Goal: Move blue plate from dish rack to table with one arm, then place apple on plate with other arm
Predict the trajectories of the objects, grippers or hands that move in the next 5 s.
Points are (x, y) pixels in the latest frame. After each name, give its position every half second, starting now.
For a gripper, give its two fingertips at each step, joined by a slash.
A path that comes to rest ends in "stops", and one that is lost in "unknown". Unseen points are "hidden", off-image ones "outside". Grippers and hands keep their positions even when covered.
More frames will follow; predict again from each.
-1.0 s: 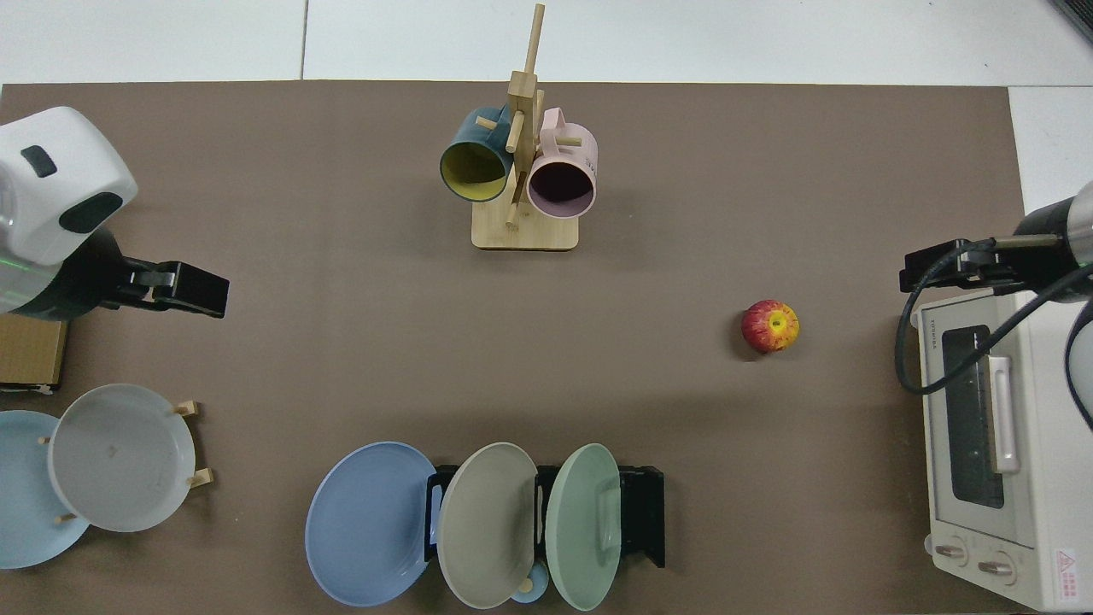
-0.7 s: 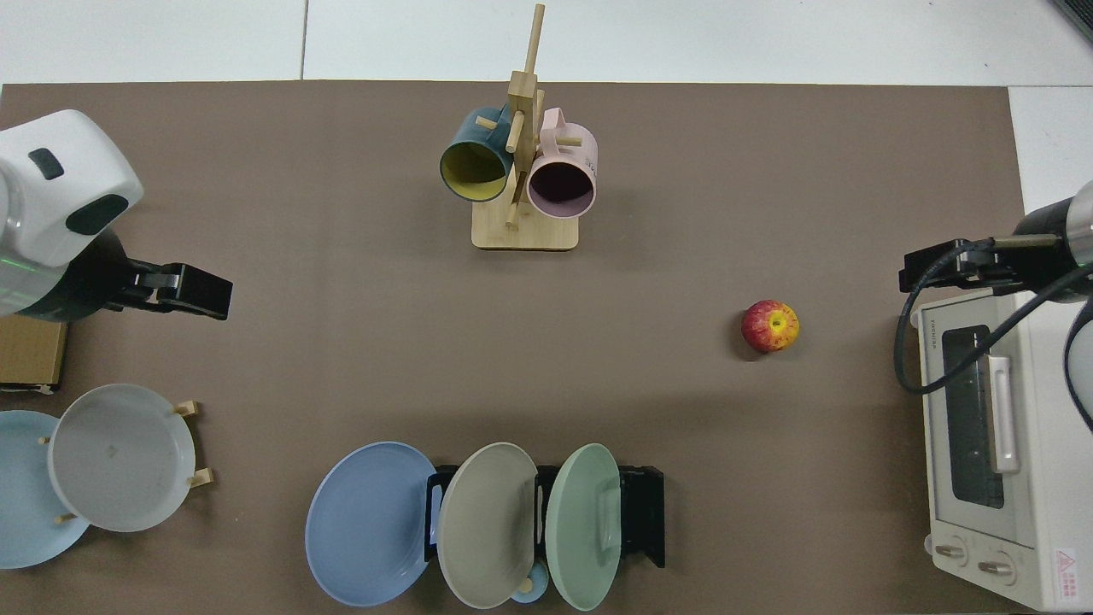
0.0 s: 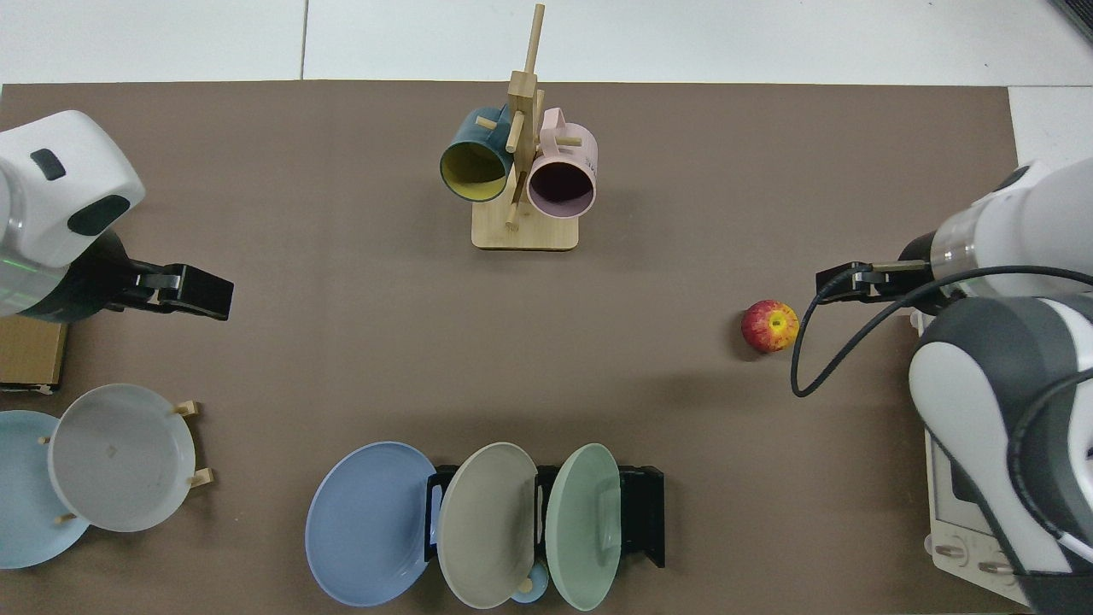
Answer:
blue plate: (372, 523) (372, 523) (372, 523) (372, 523) (372, 523) (364, 519) (347, 447) (390, 373) (471, 339) (529, 328) (541, 326)
red-yellow apple: (770, 326) (770, 326) (770, 326) (770, 326) (770, 326) (789, 315) (856, 314) (889, 312) (887, 312) (873, 317) (798, 316)
robot's left gripper: (220, 308)/(123, 301) (238, 340)/(144, 332) (304, 428)/(223, 420) (351, 498)/(281, 489) (353, 512)/(306, 505) (314, 508)/(307, 507) (262, 459)/(254, 458) (332, 368)/(326, 368) (426, 337)/(421, 338) (486, 335)/(468, 339) (439, 336)/(413, 338)
robot's right gripper: (895, 298)/(819, 296) (831, 303)/(764, 303) (813, 312)/(751, 311) (799, 320)/(740, 319) (786, 324)/(740, 324) (805, 306)/(756, 305) (866, 310)/(808, 308) (905, 304)/(843, 304) (903, 305)/(842, 305) (895, 312)/(834, 312) (819, 309)/(761, 309)

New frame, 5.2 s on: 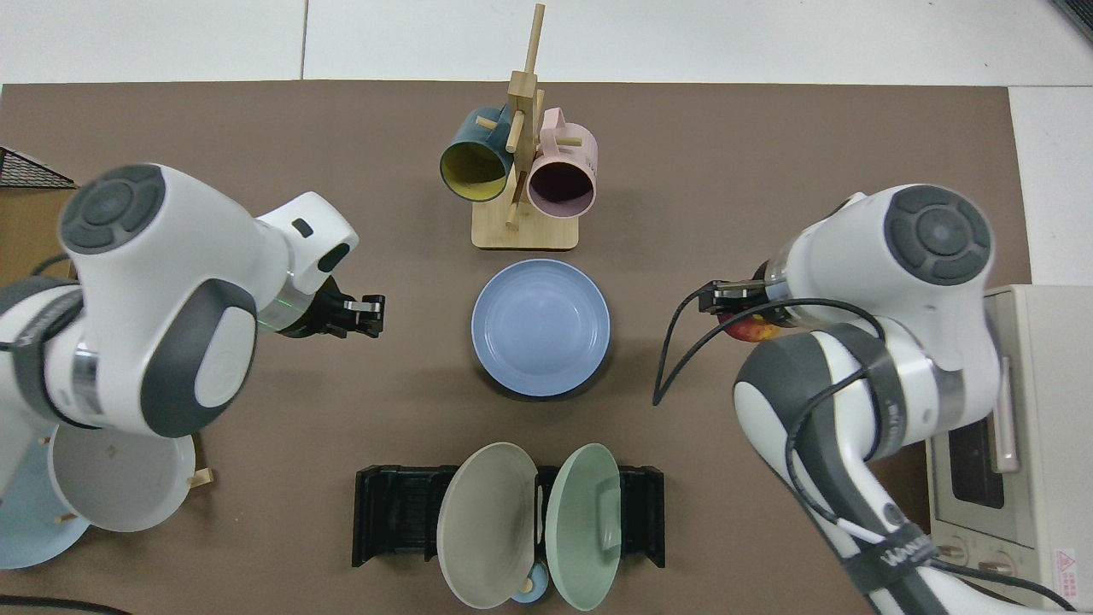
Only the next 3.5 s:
red-yellow apple: (753, 314) (634, 322) (556, 325) (536, 330) stops
robot's left gripper: (367, 328)/(337, 329) (283, 323)/(212, 317) (215, 348)/(119, 331) (196, 345)/(99, 332) (205, 338)/(110, 325) (206, 334)/(110, 321) (208, 329)/(113, 316) (199, 336)/(104, 324)
robot's right gripper: (764, 308)/(709, 307) (659, 318)/(606, 311) (575, 317)/(526, 306) (558, 325)/(512, 315) (574, 324)/(514, 309) (683, 258)/(613, 246) (845, 242)/(775, 242) (967, 239)/(886, 253)

